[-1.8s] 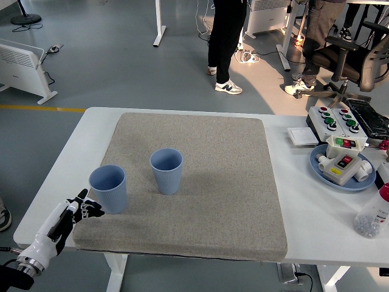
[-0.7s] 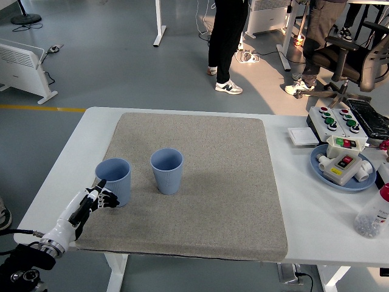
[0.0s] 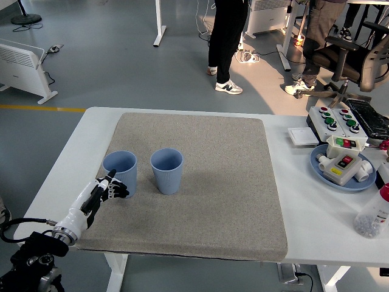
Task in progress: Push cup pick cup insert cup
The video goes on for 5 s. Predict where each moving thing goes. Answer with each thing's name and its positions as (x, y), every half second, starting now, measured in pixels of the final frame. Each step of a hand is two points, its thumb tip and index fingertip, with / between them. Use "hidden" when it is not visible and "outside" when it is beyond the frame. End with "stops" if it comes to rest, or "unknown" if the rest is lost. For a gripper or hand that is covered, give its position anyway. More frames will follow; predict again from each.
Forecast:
blue ribbed cup: (121, 173) (126, 167) (128, 164) (128, 161) (128, 159) (128, 155) (128, 151) stops
black and white robot hand: (114, 170)/(126, 187) (123, 163)/(134, 180) (130, 161)/(140, 178) (128, 159)/(138, 176) (129, 156)/(140, 172) (128, 149)/(139, 165) (126, 142)/(137, 158) (118, 131)/(130, 147) (144, 115)/(149, 117) (182, 162)/(190, 127) (171, 176)/(187, 141)

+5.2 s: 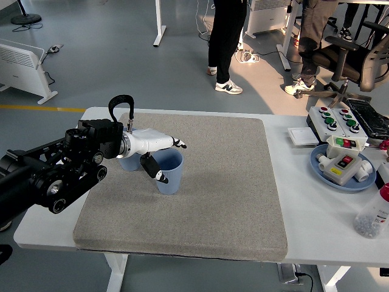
blue ribbed cup: (167, 170) (165, 170) (163, 142) (134, 112) (126, 116) (124, 121) (123, 128) (126, 144) stops
black and white robot hand: (167, 181)/(185, 147) (163, 181)/(181, 153) (161, 153)/(179, 125) (134, 123)/(149, 93) (126, 126)/(139, 97) (124, 131)/(136, 102) (123, 134)/(134, 103) (127, 127)/(131, 86) (115, 82)/(107, 47) (32, 62)/(46, 51) (2, 124)/(24, 113)

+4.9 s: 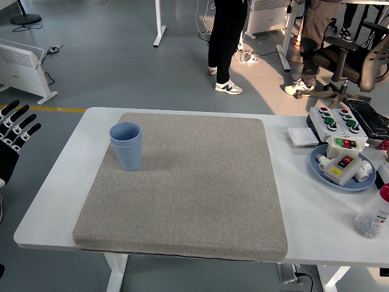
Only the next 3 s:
black and white robot hand: (0, 114)/(18, 102) (7, 153)/(41, 147) (10, 164)/(39, 157) (16, 167)/(44, 161) (24, 168)/(50, 163) (27, 169)/(53, 165) (27, 170)/(52, 165)

